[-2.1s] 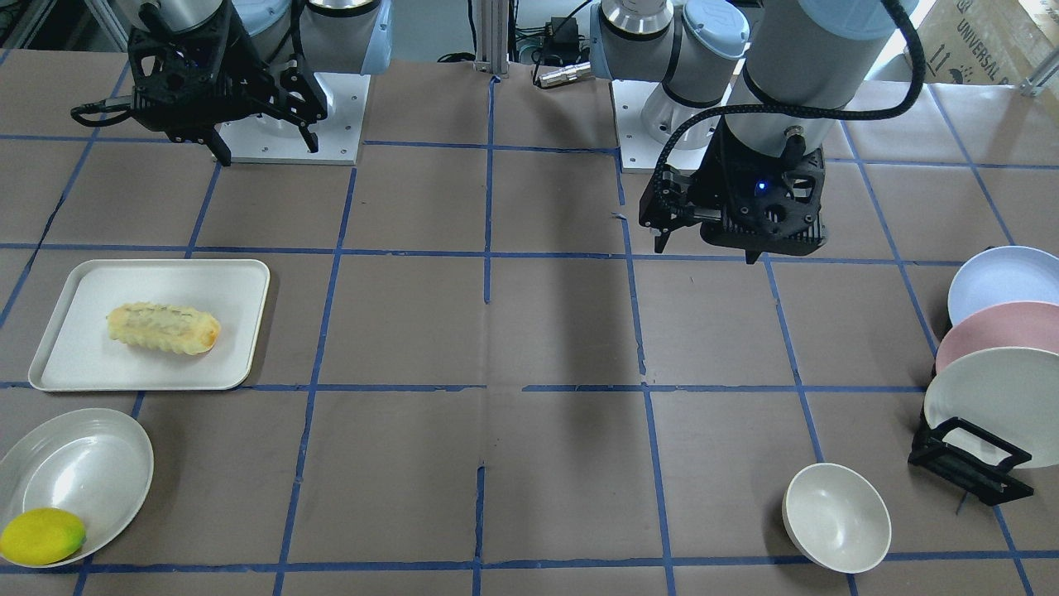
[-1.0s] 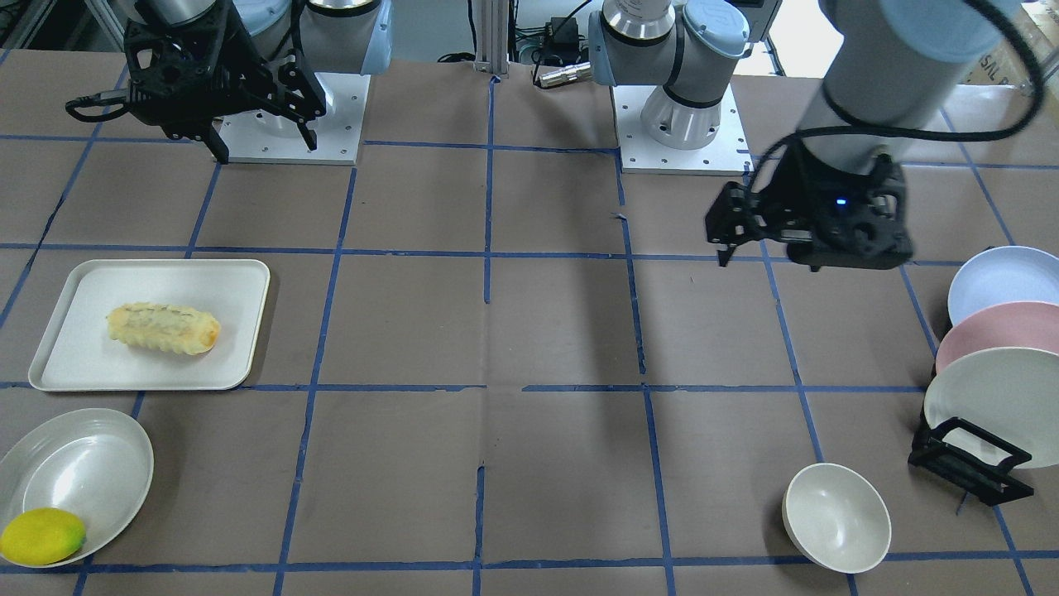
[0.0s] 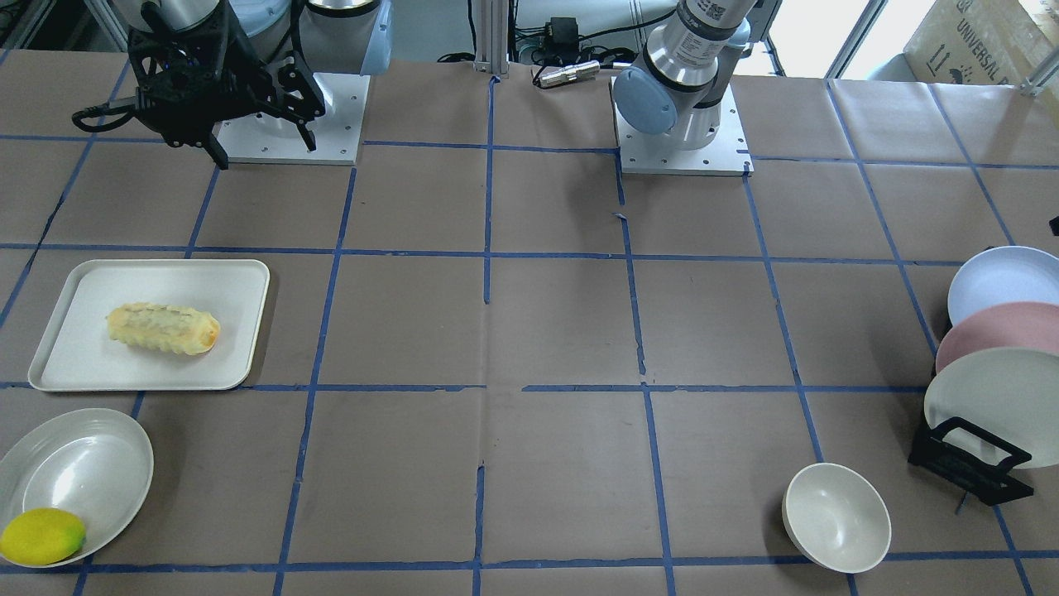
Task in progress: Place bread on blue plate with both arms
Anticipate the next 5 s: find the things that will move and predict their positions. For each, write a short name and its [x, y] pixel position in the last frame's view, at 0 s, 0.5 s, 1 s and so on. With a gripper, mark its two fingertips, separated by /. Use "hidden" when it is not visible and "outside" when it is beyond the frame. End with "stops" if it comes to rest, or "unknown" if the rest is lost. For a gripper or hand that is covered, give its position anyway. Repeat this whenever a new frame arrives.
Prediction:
yellow bread roll: [164, 328] [164, 328] [164, 328] [165, 328] [169, 328] [168, 330] [177, 314] [186, 297] [216, 255] [266, 186] [277, 180]
blue plate: [1009, 291] [1009, 291] [1009, 291] [1009, 291] [1009, 291] [1009, 291] [1011, 290] [1012, 288] [1016, 283] [1021, 274] [970, 239]
robot's left gripper: outside/[1056, 232] outside outside outside/[1057, 314] outside/[1051, 320] outside/[1055, 324] outside outside outside outside outside
robot's right gripper: [306, 148]/[226, 167] [217, 200]/[150, 241] [176, 268]/[126, 313] [166, 310]/[121, 356] [187, 317]/[147, 361] [157, 328]/[142, 341] [114, 307]/[108, 311] [170, 288]/[164, 291] [240, 197]/[232, 199] [269, 159]/[259, 161] [279, 161]/[267, 164]

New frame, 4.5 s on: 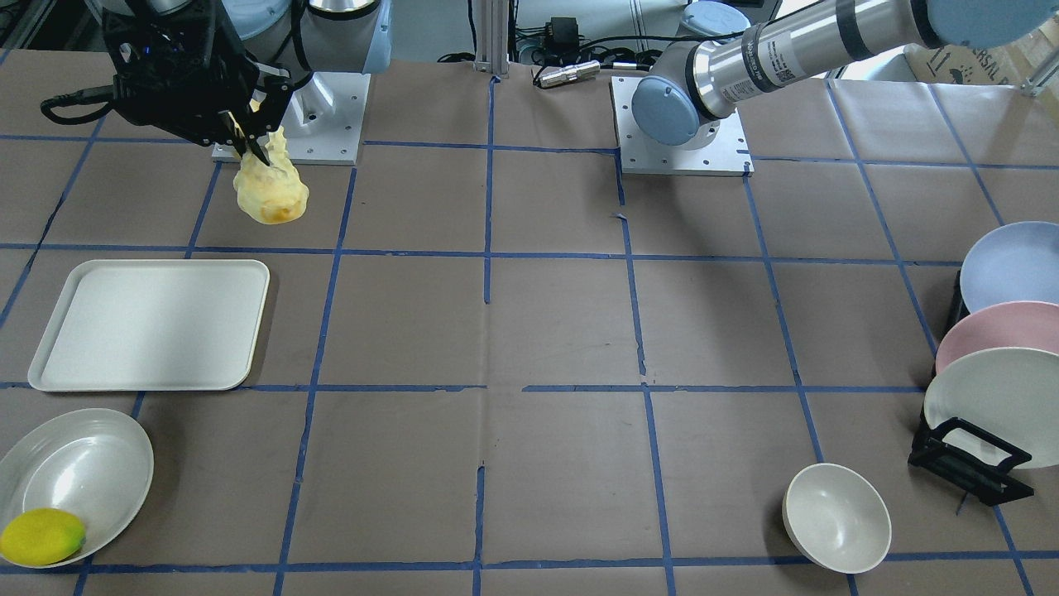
yellow bread roll: [270, 180] [277, 180] [284, 181] [284, 186] [290, 198] [307, 220] [391, 292] [442, 355] [468, 405] [510, 389] [513, 387]
blue plate: [1021, 273] [966, 236] [905, 206] [774, 258] [645, 312] [520, 368] [493, 385] stops
robot's left gripper: outside outside [974, 229]/[972, 228] [844, 281]/[842, 280] [679, 323]/[677, 323] [574, 372]/[571, 372] [559, 398]/[551, 398] [636, 388]/[579, 384] [736, 298]/[663, 295] [767, 234]/[686, 222] [765, 243]/[682, 229]
robot's right gripper: [269, 159]/[259, 161] [279, 161]/[268, 164] [279, 162]/[269, 164] [279, 164]/[269, 166] [280, 178]/[268, 181] [295, 197]/[285, 198] [397, 273]/[388, 275] [444, 336]/[433, 338] [481, 358]/[458, 365] [457, 360]/[394, 381] [330, 320]/[250, 343]

